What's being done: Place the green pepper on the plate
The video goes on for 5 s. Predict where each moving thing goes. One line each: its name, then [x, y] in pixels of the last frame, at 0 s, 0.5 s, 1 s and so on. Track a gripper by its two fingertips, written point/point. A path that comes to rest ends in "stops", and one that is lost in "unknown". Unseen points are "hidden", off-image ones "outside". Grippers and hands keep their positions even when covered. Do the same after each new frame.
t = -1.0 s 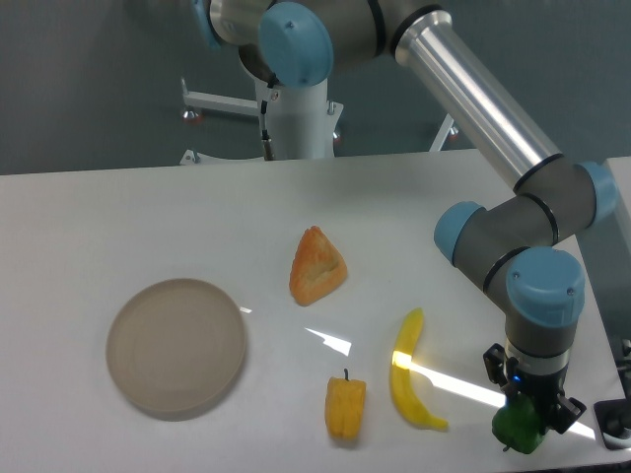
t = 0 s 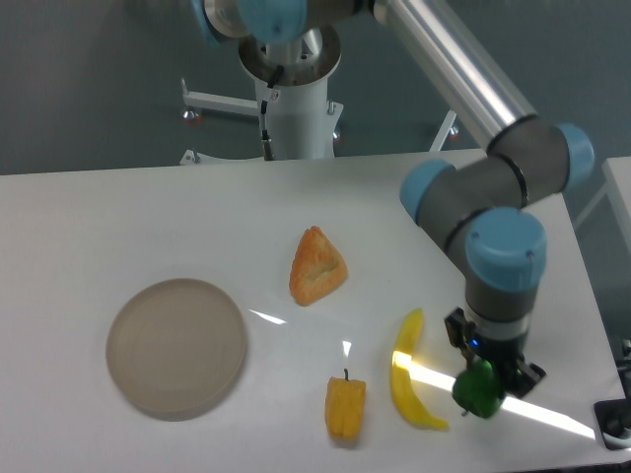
green pepper: [479, 389] [373, 342] [261, 324] [184, 339] [170, 337] [166, 341] [165, 342] [166, 341] [171, 339] stops
gripper: [495, 385]/[483, 375] [392, 324]/[380, 316] [268, 312]/[255, 307] [192, 333]/[177, 329] [180, 331]/[166, 326] [176, 337]/[164, 329] [175, 338]/[163, 331] [175, 339]/[163, 331] [188, 343]/[149, 319] [209, 340]/[162, 314] [305, 336]/[254, 313]

